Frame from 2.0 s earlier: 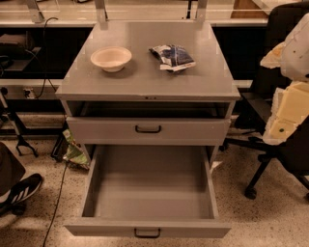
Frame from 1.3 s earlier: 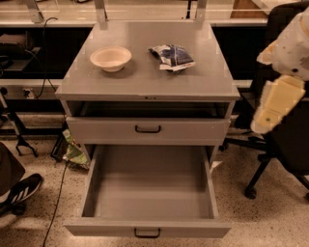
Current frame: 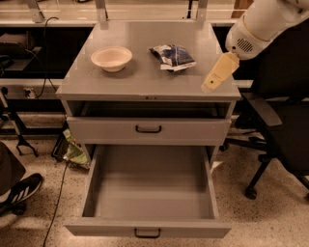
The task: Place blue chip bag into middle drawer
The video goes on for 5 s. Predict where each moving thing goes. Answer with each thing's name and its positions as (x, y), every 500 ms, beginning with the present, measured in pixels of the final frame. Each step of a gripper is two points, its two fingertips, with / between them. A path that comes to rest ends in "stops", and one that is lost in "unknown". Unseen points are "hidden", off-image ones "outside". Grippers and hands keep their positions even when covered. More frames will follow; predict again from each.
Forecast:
blue chip bag: (173, 58) (173, 58) (173, 58) (173, 58) (173, 57) (172, 56) (171, 54) (179, 52) (187, 55) (192, 62) (191, 72)
robot gripper with yellow fingers: (205, 89)/(228, 44) (194, 81)/(220, 41) (183, 73)/(209, 40) (173, 72)/(198, 41) (162, 70)/(188, 43) (163, 69)/(184, 46) (171, 64)/(180, 54) (180, 59)/(188, 50) (190, 60)/(196, 52) (196, 66)/(201, 58) (196, 76)/(202, 68)

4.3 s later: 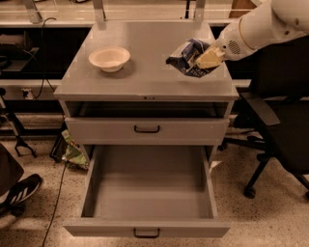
blue chip bag: (192, 58) (191, 69) (191, 79) (191, 91) (190, 108) (188, 130) (187, 137) (185, 143) (182, 154) (178, 170) (172, 185)
robot gripper with yellow fingers: (196, 63)/(201, 55) (196, 73)/(202, 64) (196, 83)/(202, 74) (196, 95)/(202, 87) (196, 111)/(201, 104) (194, 134)/(199, 127) (193, 141)/(198, 134) (191, 147)/(195, 140) (187, 157)/(192, 151) (182, 174)/(187, 167) (176, 188)/(181, 182)

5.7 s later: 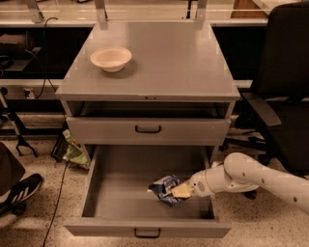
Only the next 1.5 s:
blue chip bag: (168, 191) (168, 191) (171, 196) (174, 201)
robot gripper with yellow fingers: (171, 192)/(177, 186) (169, 193)/(176, 185) (166, 197)/(182, 183) (164, 201)/(186, 181)

